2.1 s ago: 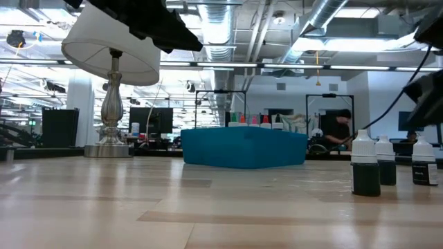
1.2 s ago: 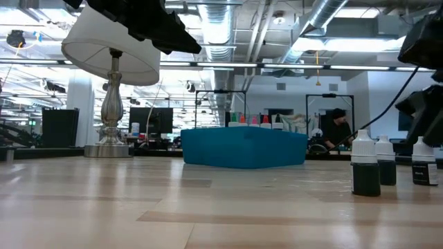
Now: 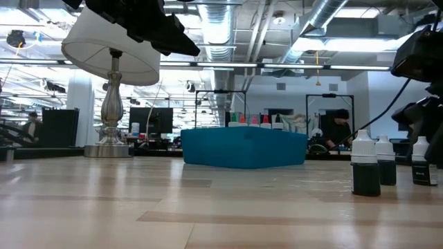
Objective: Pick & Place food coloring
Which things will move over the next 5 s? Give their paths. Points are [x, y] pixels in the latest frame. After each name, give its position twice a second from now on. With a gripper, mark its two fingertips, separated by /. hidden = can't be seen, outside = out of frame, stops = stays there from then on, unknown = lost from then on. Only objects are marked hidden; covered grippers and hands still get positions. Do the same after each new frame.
black food coloring bottle with white cap: [424, 161] [425, 161] [425, 161] [425, 161] [425, 161] [425, 161] [417, 147] [334, 93] [281, 79] [252, 90] [235, 120]
robot's left gripper: [198, 52]/[193, 47] [198, 52]/[193, 48] [198, 53]/[192, 49] [198, 53]/[192, 49] [198, 53]/[192, 49] [197, 53]/[192, 49] [197, 53]/[192, 49] [194, 58]/[189, 54] stops
robot's right gripper: [430, 160]/[414, 163] [430, 157]/[413, 160] [432, 157]/[415, 160] [430, 144]/[413, 148] [429, 148]/[414, 152] [424, 149]/[417, 150] [413, 136]/[407, 137] [335, 79]/[332, 80] [280, 70]/[279, 70] [251, 75]/[251, 76] [232, 111]/[233, 112]

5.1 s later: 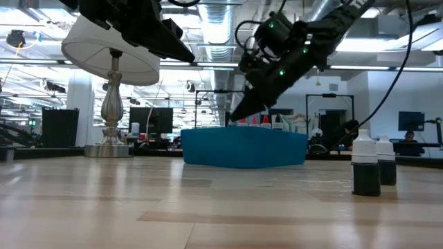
robot's left gripper: [193, 59]/[187, 55] [193, 59]/[187, 55] [193, 59]/[187, 55] [193, 59]/[187, 55] [193, 59]/[187, 55] [192, 61]/[186, 57] [190, 63]/[184, 59] [182, 66]/[174, 60] [70, 103]/[54, 92] outside outside
robot's right gripper: [231, 118]/[232, 118] [223, 129]/[225, 129] [223, 143]/[224, 143] [221, 141]/[223, 142] [221, 141]/[223, 142] [238, 100]/[240, 102] [318, 53]/[312, 59] [406, 75]/[395, 81] [420, 74]/[407, 78] [403, 76]/[393, 80] [403, 75]/[393, 79]

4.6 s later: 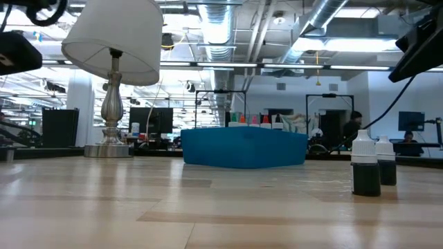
robot's left gripper: outside outside outside outside outside outside outside outside outside [28, 146]/[17, 145] [167, 84]/[166, 81]

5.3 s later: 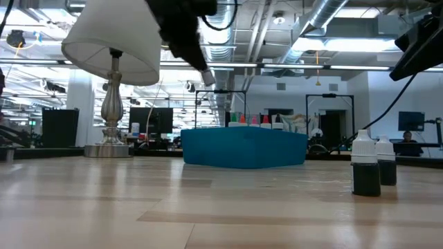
small food coloring bottle with pale label: [207, 75] [230, 108] [232, 121] [231, 128] hidden hidden hidden hidden hidden hidden hidden
robot's left gripper: [202, 71]/[202, 69] [228, 103]/[228, 102] [229, 119]/[229, 119] [227, 120]/[225, 120] [227, 131]/[225, 132] [226, 132]/[224, 132] [225, 139]/[222, 140] [225, 135]/[222, 136] [226, 135]/[223, 135] [225, 143]/[222, 144] [222, 144]/[218, 145]
robot's right gripper: [406, 73]/[395, 78] [406, 77]/[396, 81] [406, 78]/[396, 81] [406, 77]/[395, 81] [405, 77]/[394, 80] [404, 78]/[394, 81] [403, 78]/[393, 81] [399, 79]/[389, 83] [399, 79]/[390, 83] [399, 93]/[390, 95] [395, 97]/[386, 98]

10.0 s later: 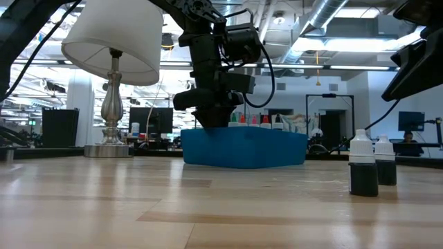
robot's left gripper: [221, 143]/[217, 145] [221, 143]/[217, 145] [220, 143]/[218, 144] [221, 143]/[217, 144] [221, 143]/[217, 144] [222, 138]/[219, 140] [216, 113]/[213, 113] [194, 46]/[190, 42] [163, 24]/[160, 22] [152, 32]/[150, 30] [151, 34]/[149, 32]
robot's right gripper: [395, 97]/[386, 99] [395, 97]/[386, 99] [395, 97]/[386, 99] [395, 97]/[386, 99] [395, 97]/[386, 99] [395, 97]/[387, 99] [395, 97]/[387, 99] [407, 97]/[397, 99] [393, 72]/[382, 77] [378, 69]/[366, 79] [377, 82]/[362, 90]

